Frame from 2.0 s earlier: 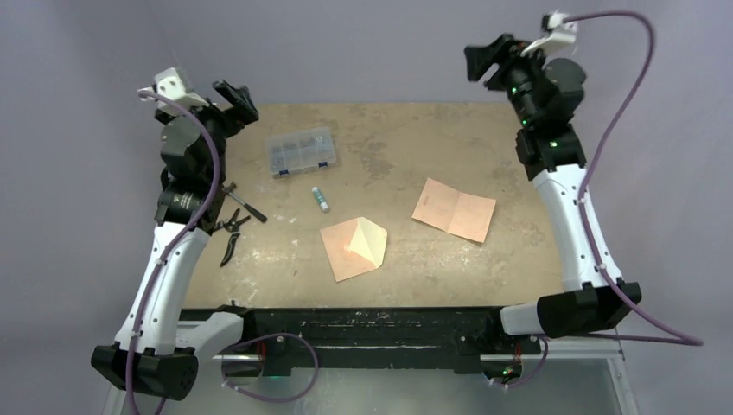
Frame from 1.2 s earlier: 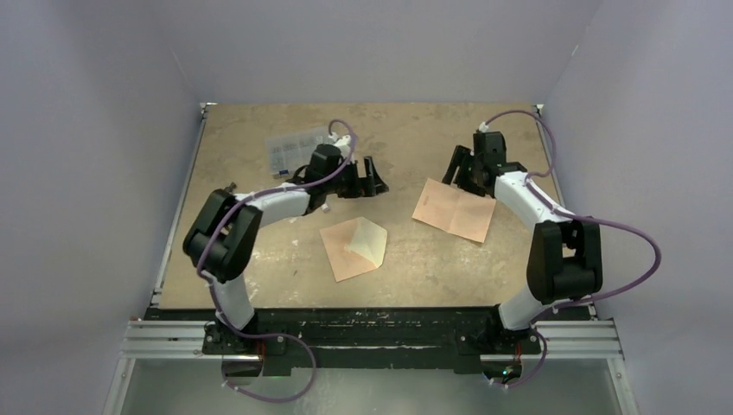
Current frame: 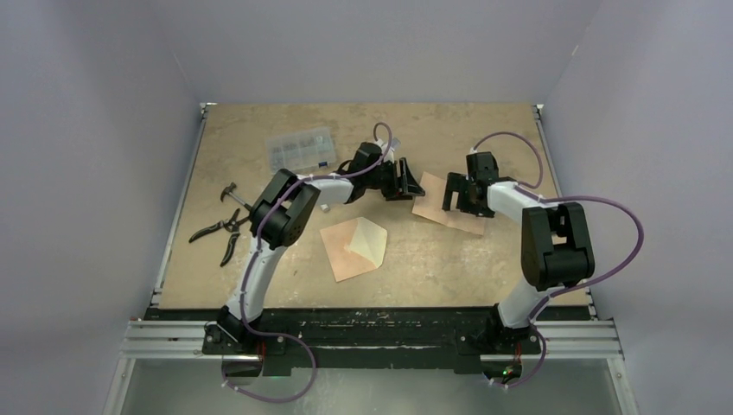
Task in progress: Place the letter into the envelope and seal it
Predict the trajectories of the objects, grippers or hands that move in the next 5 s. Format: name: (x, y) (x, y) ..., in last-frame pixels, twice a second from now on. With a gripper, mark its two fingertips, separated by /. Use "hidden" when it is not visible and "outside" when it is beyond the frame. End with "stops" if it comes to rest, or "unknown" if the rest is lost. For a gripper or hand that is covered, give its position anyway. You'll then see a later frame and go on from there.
peach and cream letter: (451, 204) (442, 199) (422, 174) (401, 154) (395, 177) (389, 169) (399, 129) (391, 95) (391, 85) (392, 92) (384, 108)
robot's left gripper: (413, 197)/(424, 194) (421, 205)/(423, 204) (402, 170)/(403, 169) (383, 162)/(383, 162) (373, 174)/(374, 175) (365, 164)/(368, 174) (345, 104)/(353, 115) (374, 102)/(368, 108) (377, 105)/(377, 105) stops
robot's right gripper: (445, 210)/(474, 215) (437, 204)/(464, 210) (427, 135)/(453, 139) (392, 132)/(409, 115) (384, 149)/(392, 132) (368, 152)/(368, 152) (397, 93)/(397, 93) (396, 56)/(396, 56) (397, 58)/(397, 58) (397, 68)/(397, 68) (390, 104)/(395, 84)

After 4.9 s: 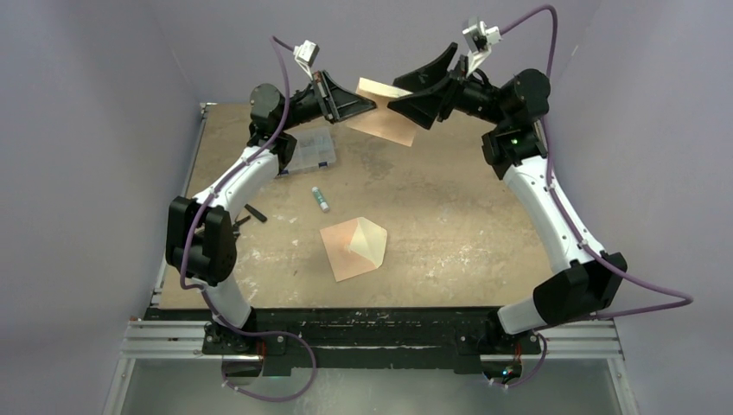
peach and cream letter: (384, 109) (387, 101) (385, 93) (378, 82) (374, 71) (376, 66) (379, 63) (405, 49) (412, 69) (402, 81) (394, 88)
robot's left gripper: (374, 102)/(374, 101) (375, 90)/(375, 89) (373, 82)/(373, 81) (370, 70)/(370, 70) (364, 58)/(363, 57) (361, 54)/(360, 53) (364, 56)/(364, 55) (343, 58)/(348, 52) (346, 65)/(355, 61) (390, 80)/(396, 79) (391, 82)/(393, 82)
robot's right gripper: (389, 101)/(394, 81) (398, 78)/(408, 73) (405, 85)/(420, 92) (409, 83)/(413, 88) (408, 74)/(406, 79) (414, 69)/(403, 67) (403, 62)/(402, 62) (424, 42)/(424, 42) (420, 62)/(420, 62) (402, 74)/(402, 74) (395, 81)/(395, 81)

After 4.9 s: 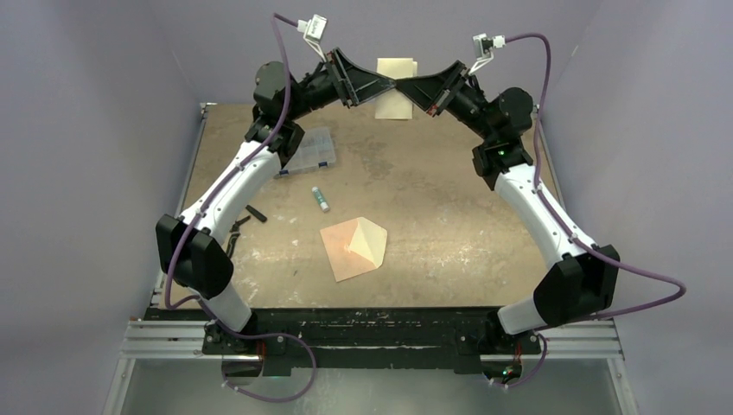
peach and cream letter: (395, 88) (392, 88) (391, 86) (390, 82) (386, 79) (382, 83) (377, 84) (374, 83) (373, 83) (373, 113) (373, 186)
robot's left gripper: (392, 80)/(395, 80) (389, 83)/(390, 83) (386, 80)/(386, 80) (382, 72)/(382, 72) (378, 71)/(379, 71) (361, 54)/(361, 55) (371, 64)/(371, 64) (374, 67)/(374, 67) (374, 67)/(374, 67) (363, 90)/(373, 87) (318, 216)/(337, 209)
robot's right gripper: (396, 81)/(396, 81) (396, 81)/(396, 81) (410, 76)/(419, 80) (400, 96)/(401, 93) (392, 90)/(392, 90) (391, 96)/(391, 96) (384, 97)/(384, 97) (382, 97)/(381, 90) (381, 84)/(381, 82) (381, 94)/(381, 94) (375, 187)/(375, 187)

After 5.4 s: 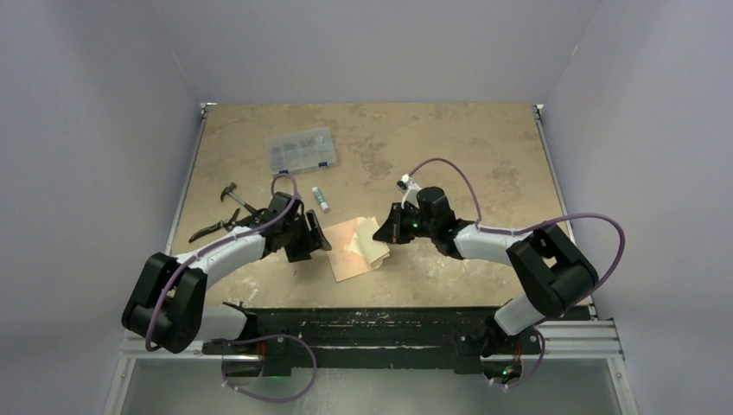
peach and cream letter: (371, 241) (376, 239) (377, 241) (374, 242) (371, 241) (369, 240) (368, 239) (362, 240) (359, 237) (354, 236) (350, 236)
robot's left gripper: (312, 255)/(329, 246) (322, 245)/(336, 237) (323, 247)/(335, 240) (330, 248)/(339, 242) (328, 246)/(334, 241) (334, 223)/(340, 220) (334, 223)/(338, 221) (334, 223)/(338, 220) (333, 223)/(343, 217) (312, 239)/(331, 231) (328, 234)/(343, 227)
robot's right gripper: (374, 235)/(374, 235) (381, 224)/(381, 224) (380, 237)/(380, 237) (379, 238)/(379, 238) (382, 236)/(382, 236) (375, 235)/(375, 235) (375, 235)/(375, 235) (370, 238)/(370, 238) (365, 234)/(365, 234) (362, 231)/(362, 231) (351, 235)/(351, 235)

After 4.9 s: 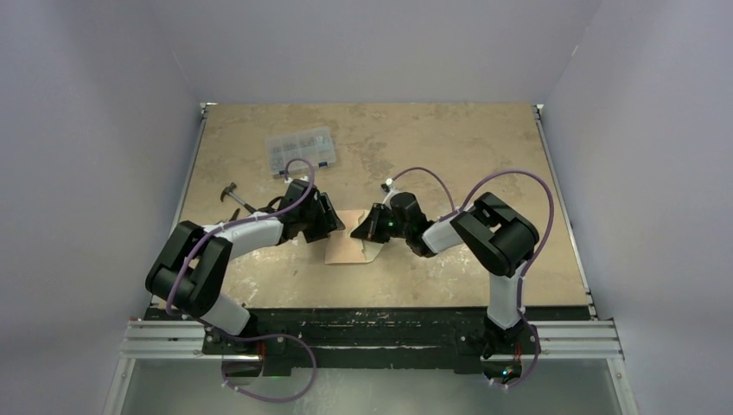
peach envelope: (354, 236) (358, 235) (367, 230) (373, 229) stops
robot's left gripper: (328, 234)/(343, 227) (323, 236)/(340, 229) (333, 236)/(344, 232) (340, 232)/(350, 228) (342, 231)/(349, 228) (341, 232)/(350, 228) (345, 233)/(350, 230) (339, 234)/(352, 227) (300, 225)/(321, 215) (307, 205)/(322, 197) (314, 195)/(318, 193)
robot's right gripper: (351, 235)/(351, 235) (349, 232)/(359, 234) (353, 226)/(368, 227) (357, 226)/(377, 223) (365, 215)/(383, 212) (370, 227)/(381, 225) (366, 228)/(372, 228) (368, 226)/(375, 226) (367, 211)/(377, 210) stops

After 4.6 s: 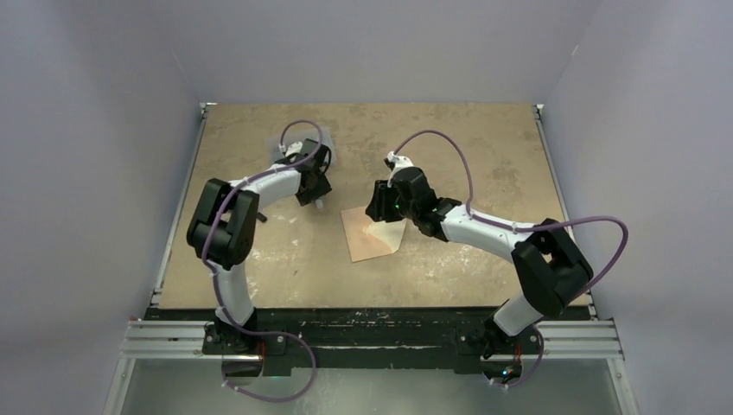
green and white glue stick: (317, 197) (321, 200) (330, 193) (336, 187) (339, 192) (345, 202) (346, 205) (347, 207) (347, 210) (347, 212) (348, 177)
robot's left gripper: (310, 200)/(324, 193) (316, 195)/(319, 193) (334, 183)/(338, 181) (340, 186)/(344, 184) (329, 187)/(344, 181) (340, 199)/(347, 197) (343, 208)/(349, 205) (342, 208)/(351, 204) (344, 208)/(349, 204) (345, 210)/(347, 208) (345, 181)/(348, 179)
robot's right gripper: (367, 211)/(377, 209) (359, 211)/(372, 208) (337, 208)/(353, 208) (332, 200)/(339, 201) (334, 204)/(336, 203) (341, 210)/(344, 206) (347, 215)/(349, 211) (346, 214)/(347, 210) (345, 217)/(347, 212) (347, 221)/(348, 216) (363, 207)/(373, 196)

